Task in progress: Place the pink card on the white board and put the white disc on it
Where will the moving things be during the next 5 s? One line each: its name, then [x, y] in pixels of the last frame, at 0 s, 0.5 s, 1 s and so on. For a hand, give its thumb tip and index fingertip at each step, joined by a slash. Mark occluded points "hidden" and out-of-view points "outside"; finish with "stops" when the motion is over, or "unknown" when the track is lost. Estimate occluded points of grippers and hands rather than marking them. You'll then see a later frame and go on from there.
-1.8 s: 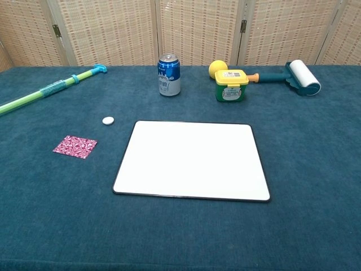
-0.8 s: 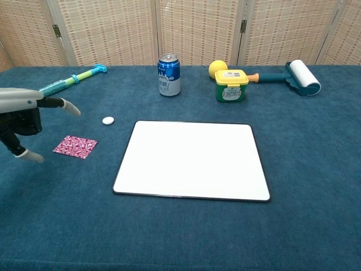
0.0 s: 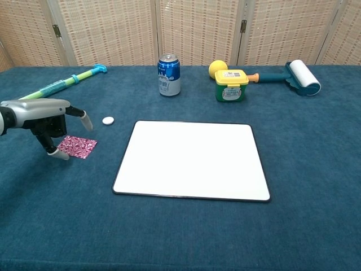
pink patterned card: [76, 147] [76, 147] [76, 147] [76, 147] [76, 147] [81, 140] [112, 144] [157, 148] [196, 151] [201, 152] [201, 152]
robot hand: [68, 158]/[91, 130] [68, 158]/[85, 133] [68, 160]/[83, 137] [70, 159]/[83, 137] [71, 159]/[82, 137] [74, 151]/[86, 131] [103, 155]/[116, 133] [148, 158]/[160, 137] [187, 158]/[200, 136] [180, 147]/[201, 116] [132, 126]/[145, 102]

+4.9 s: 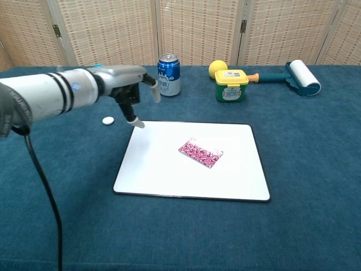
small white disc: [108, 120] [108, 120] [108, 120] [108, 121] [107, 121] [113, 115] [141, 114] [183, 126] [202, 138] [211, 142] [208, 150]
robot hand: [143, 126]/[157, 102] [110, 125]/[119, 106] [110, 128]/[117, 115] [111, 128]/[116, 116] [108, 128]/[111, 118] [114, 124]/[117, 111] [143, 124]/[146, 110] [184, 138]/[188, 122] [203, 149]/[206, 134] [211, 150]/[215, 135] [202, 142]/[213, 124]

